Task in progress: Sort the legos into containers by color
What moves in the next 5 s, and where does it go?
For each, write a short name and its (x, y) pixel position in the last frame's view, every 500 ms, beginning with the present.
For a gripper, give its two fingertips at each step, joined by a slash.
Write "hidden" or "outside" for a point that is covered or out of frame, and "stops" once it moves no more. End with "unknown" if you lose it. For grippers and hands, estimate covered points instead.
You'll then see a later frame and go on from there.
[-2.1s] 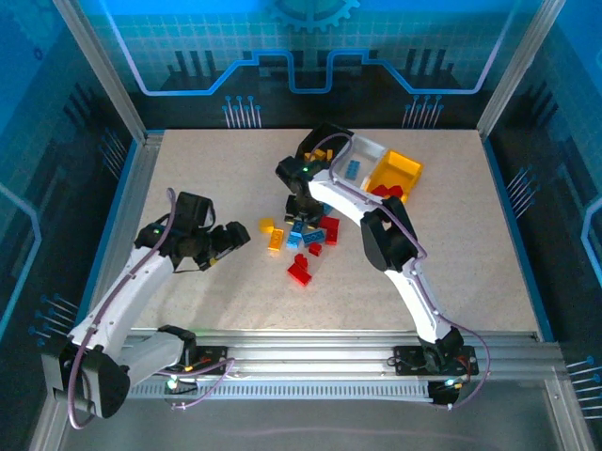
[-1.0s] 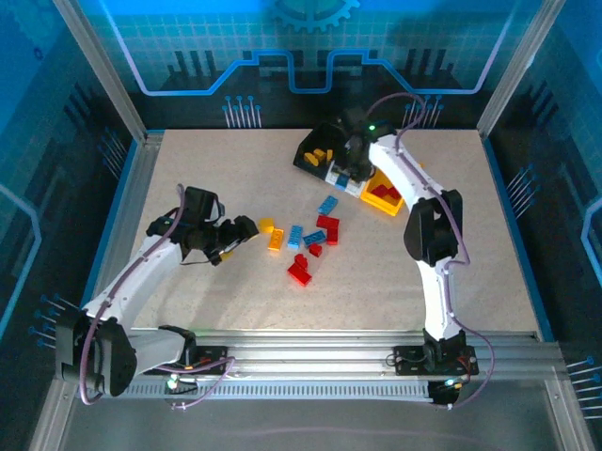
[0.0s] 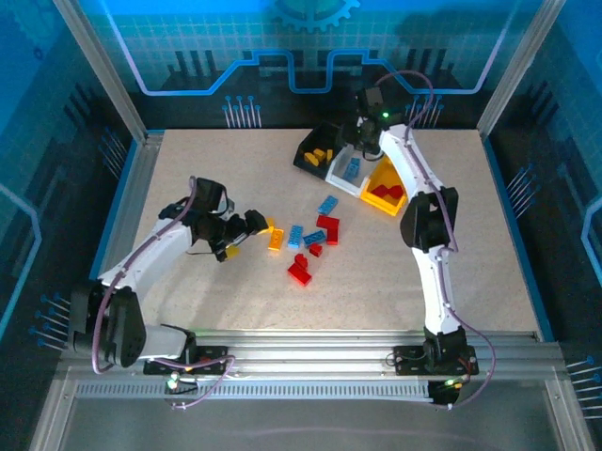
square yellow lego brick: (266, 225) (266, 225) (266, 225) (266, 225) (276, 212) (292, 188) (309, 165) (320, 147) (325, 142) stops
robot's left gripper: (240, 250)/(264, 231) (245, 238)/(273, 225) (252, 218)/(277, 211) (256, 226)/(279, 221) (258, 232)/(273, 229) (262, 225)/(274, 223) (298, 166)/(308, 160) (316, 154)/(322, 143) (317, 154)/(323, 140) (282, 180)/(298, 169) (262, 239)/(282, 238)
robot's right gripper: (342, 142)/(362, 147) (335, 143)/(364, 148) (324, 214)/(352, 215) (321, 219)/(349, 220) (321, 225)/(347, 226) (326, 224)/(355, 225) (348, 220)/(375, 231) (357, 224)/(383, 237) (360, 230)/(386, 244) (337, 238)/(365, 249) (313, 245)/(341, 251)

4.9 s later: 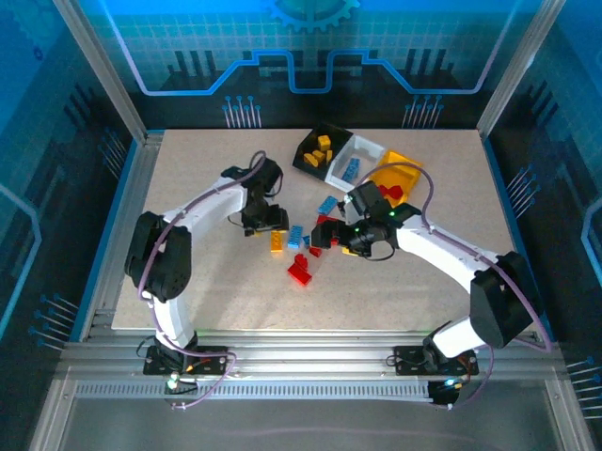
long yellow lego brick: (277, 241) (277, 241) (277, 241) (285, 205) (293, 168) (313, 149) (325, 148) stops
long red lego brick: (299, 274) (299, 274) (299, 274) (299, 274) (299, 274) (299, 274) (299, 274) (299, 274) (299, 274) (299, 278) (305, 261)
robot's left gripper: (261, 233)/(281, 231) (264, 243)/(283, 243) (267, 240)/(283, 240) (267, 240)/(277, 240) (281, 180)/(288, 174) (313, 147)/(316, 139) (314, 149)/(318, 135) (290, 167)/(301, 155) (241, 235)/(257, 224) (227, 243)/(244, 231) (224, 244)/(241, 231)
robot's right gripper: (314, 244)/(342, 250) (318, 249)/(345, 255) (324, 251)/(352, 256) (323, 252)/(351, 258) (330, 244)/(358, 251) (345, 241)/(373, 250) (347, 248)/(376, 258) (322, 248)/(350, 248) (290, 280)/(312, 262) (292, 286)/(308, 270) (292, 284)/(303, 274)

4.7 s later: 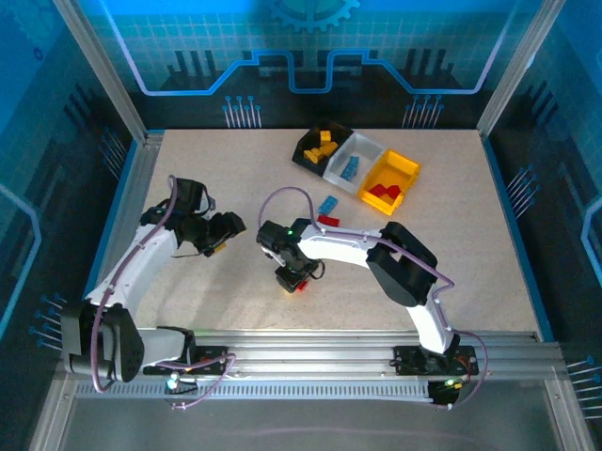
long red lego brick: (298, 281) (309, 247) (321, 213) (358, 241) (368, 253) (372, 261) (374, 246) (377, 205) (380, 193) (383, 190) hidden
robot's left gripper: (225, 244)/(242, 231) (225, 244)/(242, 231) (234, 238)/(249, 225) (240, 234)/(255, 220) (246, 229)/(261, 216) (246, 232)/(261, 218) (246, 232)/(262, 219) (247, 234)/(262, 220) (244, 236)/(261, 223) (245, 236)/(261, 222) (257, 232)/(275, 220)
robot's right gripper: (293, 285)/(304, 274) (288, 275)/(299, 267) (312, 209)/(324, 211) (347, 235)/(360, 239) (366, 256)/(384, 258) (364, 266)/(385, 267) (364, 266)/(375, 267) (346, 215)/(356, 216) (369, 183)/(378, 186) (371, 184)/(388, 189) (367, 233)/(389, 234)

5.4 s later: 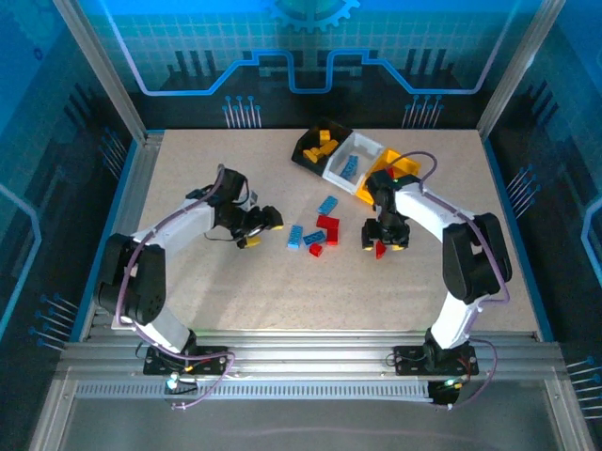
small red lego piece: (380, 249) (380, 249) (381, 248) (380, 222) (380, 187) stops
robot's left gripper: (260, 240)/(280, 227) (255, 251)/(276, 238) (255, 250)/(276, 236) (256, 249)/(277, 235) (255, 251)/(276, 237) (256, 243)/(278, 230) (281, 206)/(305, 201) (300, 196)/(324, 200) (314, 201)/(336, 208) (315, 202)/(334, 208) (317, 205)/(326, 209)
robot's right gripper: (370, 248)/(393, 248) (372, 248)/(391, 248) (377, 250)/(386, 250) (370, 223)/(378, 223) (378, 178)/(385, 180) (376, 180)/(388, 184) (380, 198)/(393, 203) (379, 230)/(393, 236) (379, 240)/(392, 246) (377, 244)/(391, 250) (369, 249)/(384, 254)

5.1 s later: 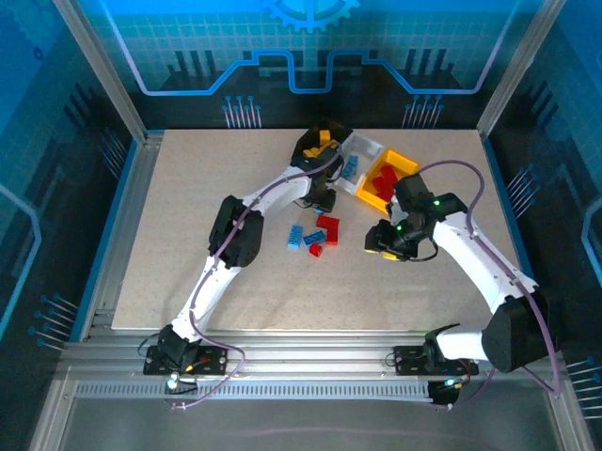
long blue lego brick: (323, 205) (316, 194) (346, 147) (347, 149) (349, 152) (350, 155) (350, 155) (350, 155) (350, 155) (350, 155) hidden
long red lego brick: (328, 223) (328, 223) (328, 223) (328, 223) (328, 223) (328, 223) (328, 223) (328, 223) (328, 221) (332, 209) (359, 178)
robot's left gripper: (317, 205)/(325, 208) (314, 192)/(321, 188) (346, 147)/(350, 139) (348, 152)/(355, 137) (343, 159)/(352, 143) (296, 183)/(315, 171) (255, 225)/(278, 214) (245, 229)/(269, 219) stops
robot's right gripper: (368, 249)/(383, 255) (367, 256)/(382, 262) (365, 264)/(380, 270) (365, 263)/(380, 270) (360, 268)/(377, 272) (337, 237)/(356, 239) (312, 221)/(343, 224) (313, 224)/(340, 224) (318, 224)/(337, 224) (317, 211)/(336, 212) (358, 173)/(378, 177)

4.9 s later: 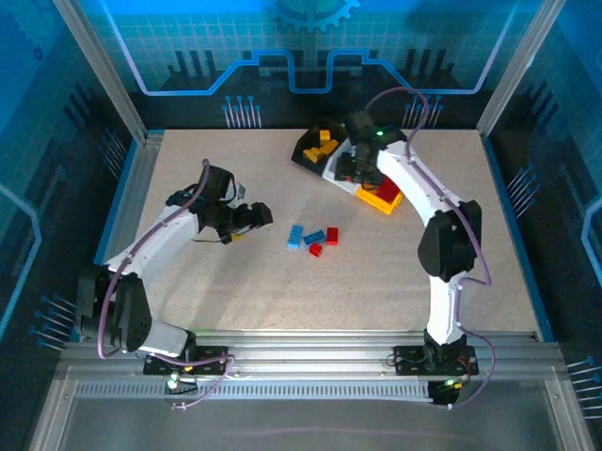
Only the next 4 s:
long red lego brick: (353, 179) (385, 177) (388, 172) (395, 178) hidden (399, 174) stops
robot's left gripper: (245, 234)/(269, 222) (247, 240)/(272, 230) (245, 239)/(270, 229) (250, 236)/(277, 226) (253, 236)/(281, 225) (247, 245)/(275, 231) stops
robot's right gripper: (343, 178)/(363, 181) (386, 171)/(406, 177) (376, 164)/(406, 173) (379, 169)/(407, 181) (334, 213)/(358, 210) (327, 243)/(344, 237) (327, 245)/(343, 241) (334, 240)/(349, 237) (338, 237)/(347, 235)

